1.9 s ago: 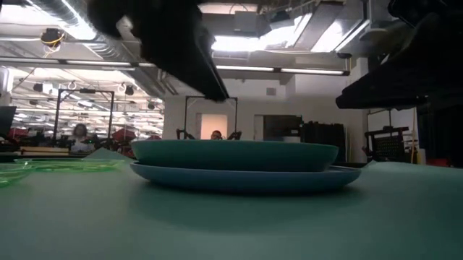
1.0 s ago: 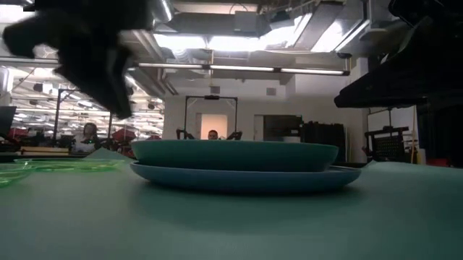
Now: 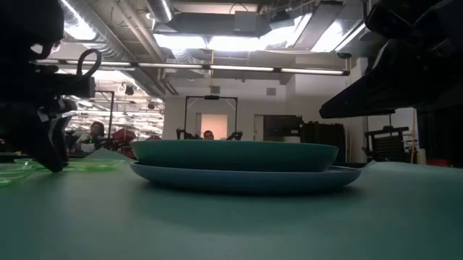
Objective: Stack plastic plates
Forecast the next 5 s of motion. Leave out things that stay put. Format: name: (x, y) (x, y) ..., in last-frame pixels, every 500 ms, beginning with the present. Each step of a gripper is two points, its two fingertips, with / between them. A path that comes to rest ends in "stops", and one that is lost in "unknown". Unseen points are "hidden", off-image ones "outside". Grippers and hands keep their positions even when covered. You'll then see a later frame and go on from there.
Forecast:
translucent green plastic plate: (70, 165) (72, 163) (77, 160) (95, 150) (142, 129) (188, 107) (228, 108) (247, 115) (243, 129) (243, 130) hidden
robot's left gripper: (64, 167)/(58, 171) (64, 171)/(62, 173) (68, 167)/(67, 167) (94, 133)/(94, 133) (137, 83)/(137, 83) (180, 77)/(180, 77) (227, 92)/(227, 92) (246, 100)/(246, 100) (237, 119)/(237, 119) (237, 122)/(236, 123) (229, 85)/(224, 85)
robot's right gripper: (322, 104)/(321, 109) (322, 104)/(321, 109) (324, 122)/(323, 125) (325, 123)/(324, 127) (325, 123)/(324, 127) (325, 123)/(324, 127) (325, 123)/(324, 127) (329, 126)/(327, 131) stops

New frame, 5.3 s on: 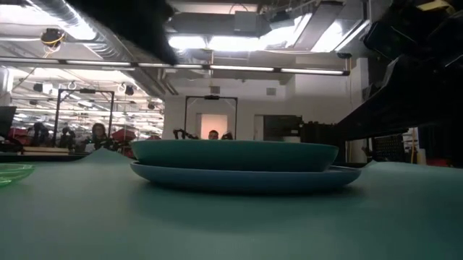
translucent green plastic plate: (9, 174) (9, 174) (9, 174) (9, 171) (19, 155) (63, 125) (107, 94) (170, 80) (234, 106) (245, 139) hidden
robot's left gripper: (178, 64)/(168, 58) outside outside outside outside outside (47, 64)/(47, 64) (153, 45)/(153, 45) (221, 94)/(221, 94) (224, 137)/(224, 137) (218, 126)/(212, 130)

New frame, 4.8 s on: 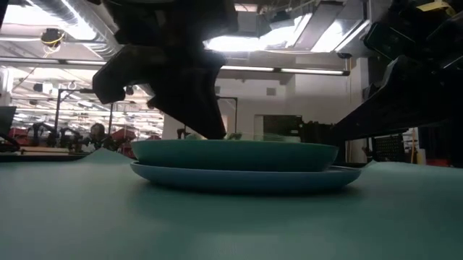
robot's left gripper: (223, 137)/(220, 140) (207, 80)/(202, 81) (179, 82)/(174, 82) (166, 78)/(162, 76) (147, 75)/(147, 75) (133, 62)/(133, 62) (123, 66)/(122, 65) (117, 67)/(117, 67) (119, 70)/(119, 70) stops
robot's right gripper: (330, 127)/(327, 133) (327, 125)/(325, 130) (310, 87)/(306, 92) (271, 88)/(270, 90) (321, 87)/(321, 88) (341, 72)/(341, 72) (357, 68)/(357, 69) (369, 67)/(369, 68) stops

